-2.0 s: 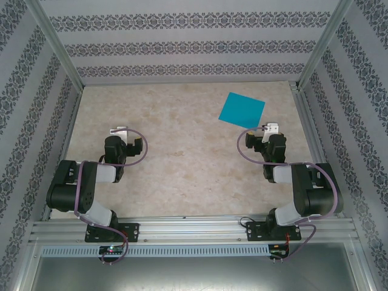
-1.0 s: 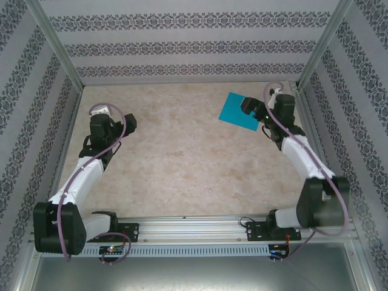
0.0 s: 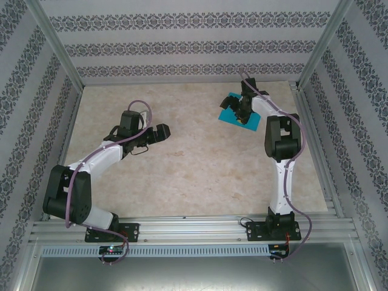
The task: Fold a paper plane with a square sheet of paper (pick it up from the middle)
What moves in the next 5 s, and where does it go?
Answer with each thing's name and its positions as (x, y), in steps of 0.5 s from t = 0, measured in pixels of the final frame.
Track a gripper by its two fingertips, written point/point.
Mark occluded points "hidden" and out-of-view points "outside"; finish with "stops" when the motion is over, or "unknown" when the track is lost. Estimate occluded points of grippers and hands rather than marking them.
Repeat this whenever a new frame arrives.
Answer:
teal square paper sheet: (241, 112) (230, 126) (205, 150) (204, 151) (204, 152) (201, 156) stops
robot's left gripper: (152, 137)/(169, 132) (151, 137)/(168, 132) (148, 140)/(165, 135) (148, 143)/(165, 138) (148, 146)/(165, 141) (150, 146)/(167, 141) stops
robot's right gripper: (224, 108)/(237, 119) (211, 130)/(227, 136) (191, 162)/(207, 161) (190, 148)/(207, 148) (195, 151)/(211, 156) (192, 150)/(211, 153) (196, 153)/(213, 155) (195, 152)/(215, 153) (193, 154)/(214, 153) (193, 159)/(213, 157) (192, 158)/(212, 158)

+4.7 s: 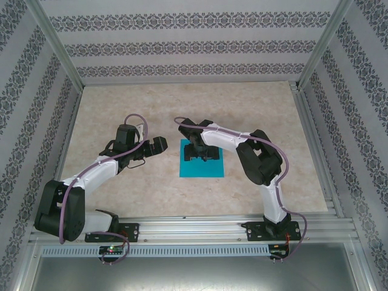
teal square paper sheet: (202, 158) (202, 158) (202, 158) (200, 157) (199, 157) (186, 141) (188, 149) (192, 150) (193, 151) (197, 152) (198, 152)
robot's left gripper: (150, 148)/(166, 144) (150, 148)/(166, 144) (150, 149)/(166, 144) (150, 149)/(166, 144) (150, 149)/(166, 144) (150, 149)/(166, 144) (150, 149)/(166, 145) (152, 147)/(168, 143) (152, 148)/(167, 143) (155, 150)/(170, 146) (158, 152)/(173, 147)
robot's right gripper: (192, 159)/(212, 158) (192, 157)/(212, 157) (192, 157)/(212, 158) (193, 156)/(210, 157) (196, 155)/(205, 155) (186, 139)/(191, 142) (188, 146)/(194, 150) (192, 147)/(200, 152) (194, 147)/(205, 151) (201, 150)/(212, 154) (200, 150)/(213, 154)

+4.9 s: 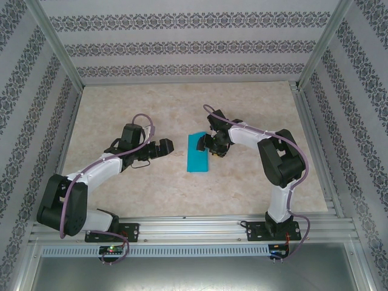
robot's left gripper: (158, 152)/(173, 147) (158, 151)/(173, 147) (159, 152)/(174, 148) (159, 152)/(174, 147) (159, 152)/(174, 147) (162, 152)/(177, 147) (168, 151)/(177, 148) (186, 150)/(186, 150) (192, 153)/(192, 153) stops
robot's right gripper: (201, 150)/(213, 154) (201, 149)/(215, 154) (199, 150)/(215, 154) (200, 150)/(215, 154) (200, 150)/(216, 154) (200, 150)/(216, 154) (200, 151)/(216, 154) (200, 151)/(216, 154) (200, 151)/(216, 154) (200, 151)/(216, 155) (203, 142)/(219, 148)

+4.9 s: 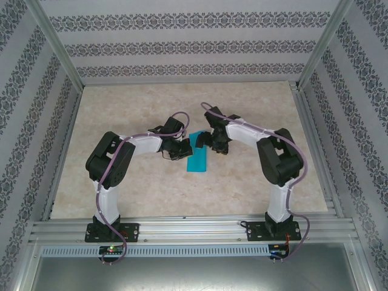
robot's right gripper: (201, 147)/(217, 152) (201, 144)/(201, 144) (200, 149)/(200, 149) (204, 155)/(204, 155) (202, 150)/(202, 150) (204, 159)/(204, 160) (201, 157)/(201, 157) (202, 165)/(203, 165) (202, 165)/(203, 166) (203, 170)/(204, 170) (202, 171)/(203, 171)

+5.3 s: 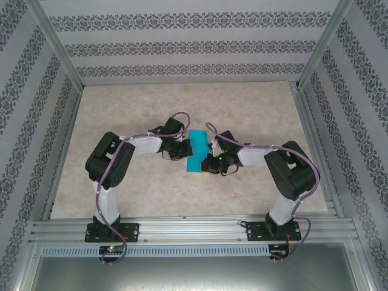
robot's right gripper: (202, 170)/(202, 170) (201, 154)/(202, 155) (205, 158)/(205, 158) (203, 154)/(204, 154) (205, 151)/(206, 152) (205, 144)/(207, 145) (206, 144)/(207, 145) (207, 138)/(208, 139) stops

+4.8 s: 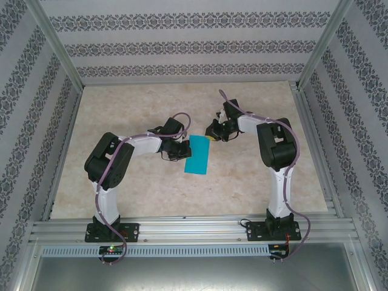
robot's right gripper: (206, 136)/(207, 136) (207, 135)/(207, 136) (207, 136)/(208, 137) (210, 129)/(211, 130) (204, 152)/(205, 152) (203, 150)/(204, 151) (201, 170)/(202, 171) (200, 174)/(201, 175) (204, 142)/(205, 143) (205, 142)/(206, 143) (206, 135)/(207, 136)

